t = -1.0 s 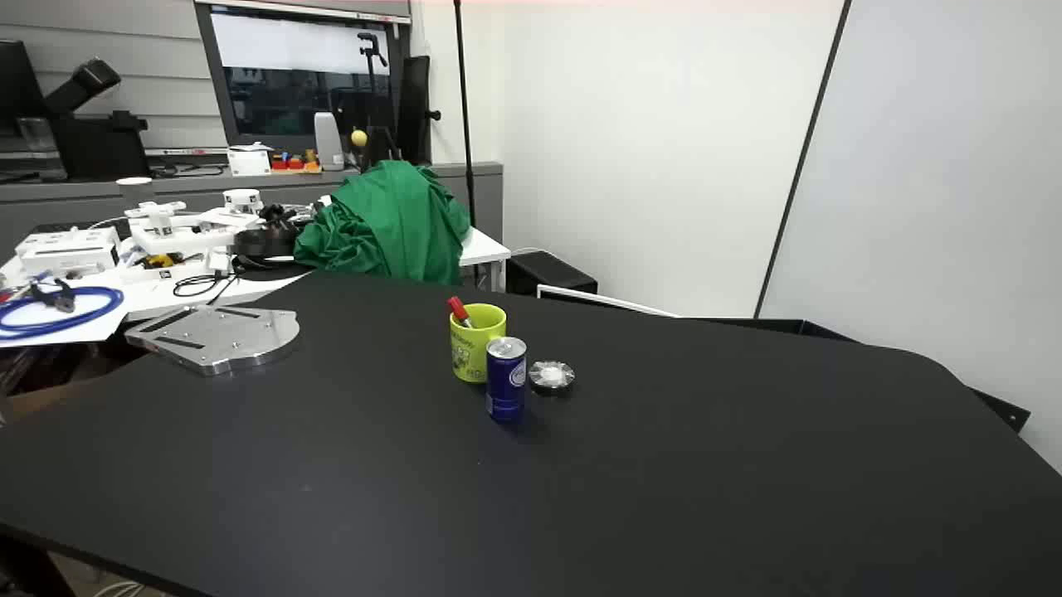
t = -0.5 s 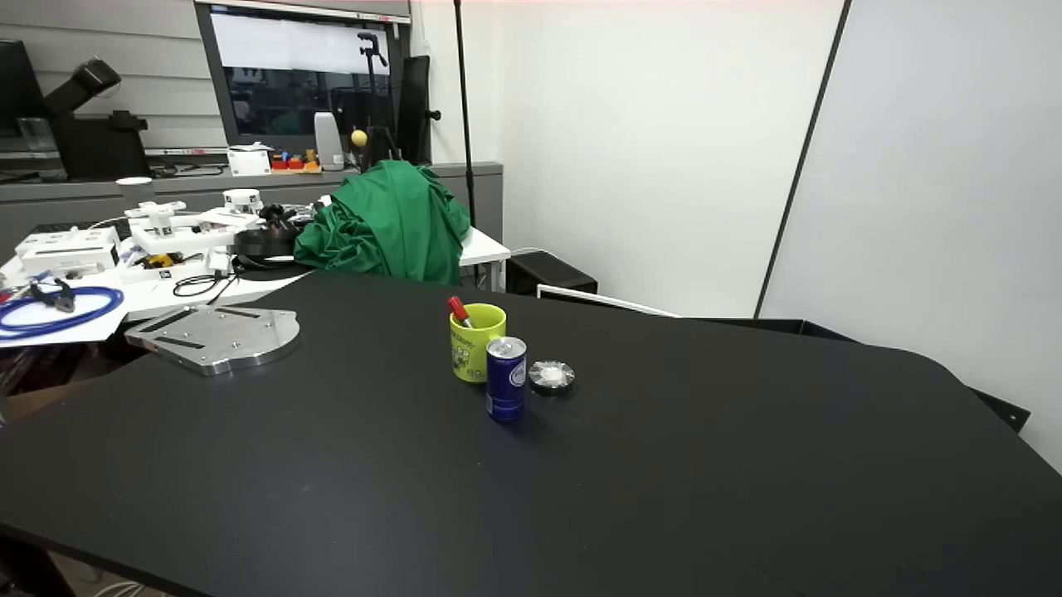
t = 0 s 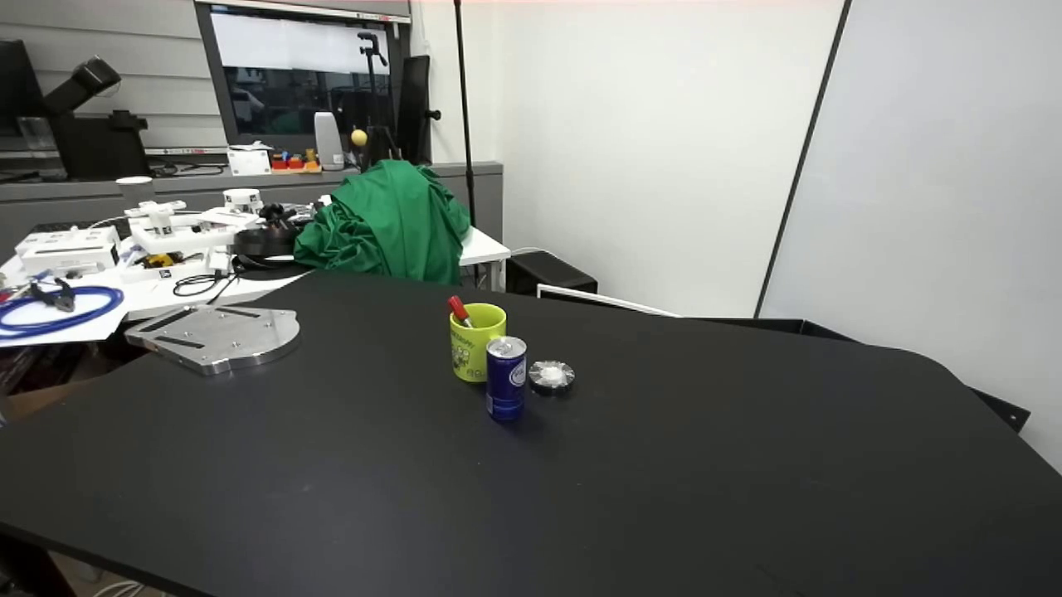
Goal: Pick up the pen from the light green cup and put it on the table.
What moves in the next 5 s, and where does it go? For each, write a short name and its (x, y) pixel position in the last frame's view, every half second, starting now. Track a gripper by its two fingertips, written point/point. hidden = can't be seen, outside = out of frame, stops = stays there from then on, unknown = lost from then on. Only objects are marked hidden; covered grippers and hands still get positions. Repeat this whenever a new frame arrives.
gripper: outside (526, 48)/(444, 76) (530, 107)/(471, 137) (498, 181)/(445, 206) (473, 231)/(419, 251) (471, 260)/(418, 280) (473, 260)/(420, 280) (479, 265)/(431, 288) (480, 281)/(436, 304) (472, 296)/(452, 306) (467, 301)/(455, 305)

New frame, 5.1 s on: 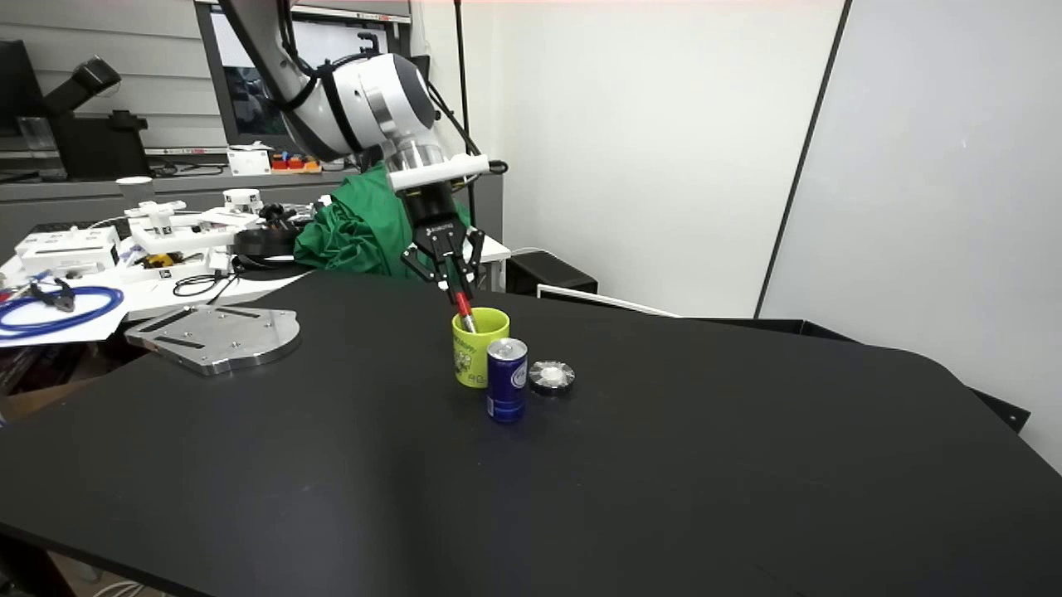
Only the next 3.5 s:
red-capped marker pen: (475, 333) (496, 281) (534, 222) (572, 322) (610, 422) (637, 493) (643, 502) (647, 509)
gripper: (469, 299)/(457, 302) (488, 246)/(476, 250) (528, 185)/(515, 190) (608, 253)/(592, 255) (645, 389)/(628, 387) (650, 443)/(631, 439) (665, 390)/(614, 390) (650, 311)/(588, 321)

